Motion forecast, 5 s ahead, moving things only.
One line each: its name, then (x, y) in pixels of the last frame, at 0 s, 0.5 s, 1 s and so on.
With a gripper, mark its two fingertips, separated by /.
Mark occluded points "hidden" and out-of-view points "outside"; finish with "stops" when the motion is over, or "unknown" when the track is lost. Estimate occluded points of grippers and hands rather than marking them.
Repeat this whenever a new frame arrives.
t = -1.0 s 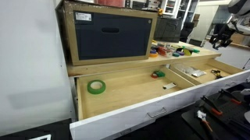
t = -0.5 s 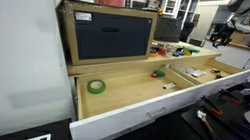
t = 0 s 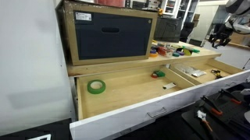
gripper: (214, 49)/(212, 48) (213, 44)/(212, 44) (213, 41)/(211, 41) (207, 42)/(205, 41) (196, 42)/(194, 41) (184, 43)/(183, 42) (184, 46)/(183, 46) (194, 48)/(192, 48) (201, 52)/(199, 51) (204, 51)/(202, 50) (203, 49)/(201, 48)

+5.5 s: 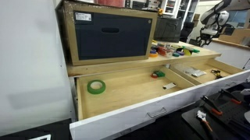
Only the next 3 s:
gripper: (201, 47)/(200, 47) (196, 45)/(195, 45) (194, 46)/(191, 45) (198, 46)/(191, 43) (204, 42)/(195, 39) (211, 33)/(201, 30) (214, 22)/(203, 18)

